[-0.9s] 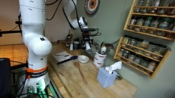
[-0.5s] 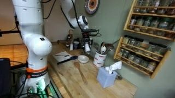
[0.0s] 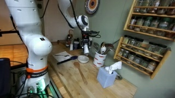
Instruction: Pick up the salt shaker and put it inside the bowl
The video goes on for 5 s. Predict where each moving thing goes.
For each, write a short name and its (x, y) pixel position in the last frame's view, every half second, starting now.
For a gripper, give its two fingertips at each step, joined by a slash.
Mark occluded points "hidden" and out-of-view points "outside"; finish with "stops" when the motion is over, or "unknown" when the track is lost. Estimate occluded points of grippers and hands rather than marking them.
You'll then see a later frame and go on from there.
white salt shaker: (86, 50) (86, 51) (86, 53) (89, 54) (89, 57) (88, 60) (87, 62) (87, 65) stops
gripper: (89, 50)/(84, 51) (88, 52)/(84, 53) (88, 54)/(84, 54) (92, 55)/(87, 55) (91, 58)/(86, 58) (90, 61)/(86, 61) (88, 65)/(84, 65) (90, 65)/(82, 66) (91, 67)/(83, 69) (90, 70)/(82, 72) (88, 69)/(80, 72)

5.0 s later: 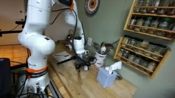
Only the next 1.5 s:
gripper: (88, 69)/(80, 72) (87, 69)/(78, 71) (83, 71)/(74, 72) (76, 71)/(68, 70)

